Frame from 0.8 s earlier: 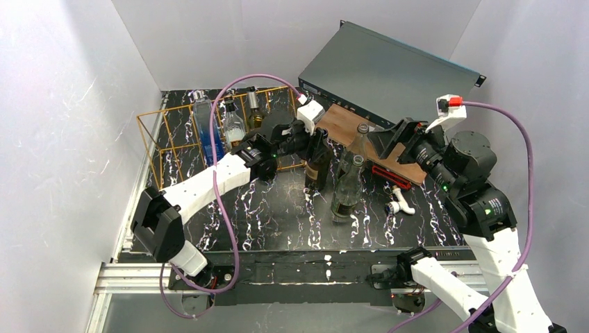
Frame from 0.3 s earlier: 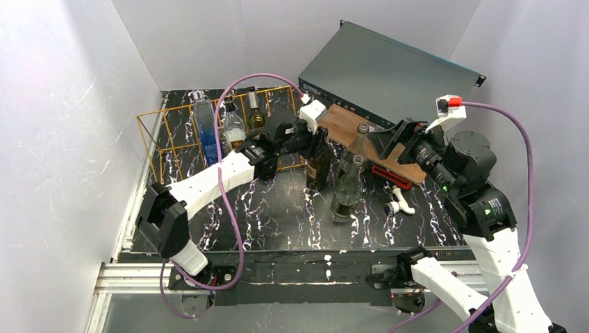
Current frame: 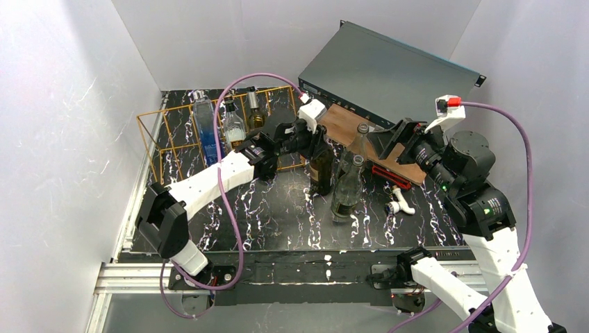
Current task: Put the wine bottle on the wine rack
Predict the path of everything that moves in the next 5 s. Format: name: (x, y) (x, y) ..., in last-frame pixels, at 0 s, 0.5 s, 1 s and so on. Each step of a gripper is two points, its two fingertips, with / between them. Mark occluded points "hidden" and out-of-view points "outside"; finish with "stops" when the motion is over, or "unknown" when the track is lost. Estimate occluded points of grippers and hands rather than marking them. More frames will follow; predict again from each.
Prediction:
dark wine bottle with tan label: (320, 166) (306, 162) (293, 158) (289, 148) (289, 141) (288, 138) (287, 136) stops
robot's left gripper: (325, 141)/(329, 145) (313, 139)/(318, 143) (290, 130)/(296, 133) (289, 115)/(295, 117) (291, 113)/(297, 115) (287, 111)/(293, 112) (286, 105)/(292, 106) (284, 103)/(290, 103) (283, 101)/(289, 101) (280, 104)/(289, 104) (280, 106)/(293, 106)
robot's right gripper: (370, 132)/(396, 133) (369, 132)/(395, 133) (365, 127)/(392, 127) (374, 124)/(405, 122) (380, 126)/(413, 122) (380, 128)/(413, 124) stops

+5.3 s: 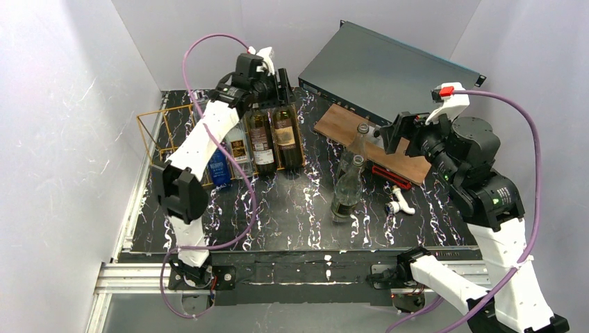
clear glass bottle: (347, 191) (347, 191) (347, 191) (347, 191) (347, 191) (347, 191) (347, 191) (336, 192) (307, 194) (265, 188) (220, 175)
robot's left gripper: (283, 101)/(296, 100) (282, 119)/(295, 117) (318, 174)/(327, 189) (337, 170)/(350, 189) (342, 167)/(357, 185) (351, 164)/(365, 180) (356, 166)/(364, 174) (345, 168)/(354, 176) (313, 168)/(322, 175) (264, 156)/(275, 161) (206, 142)/(219, 144)

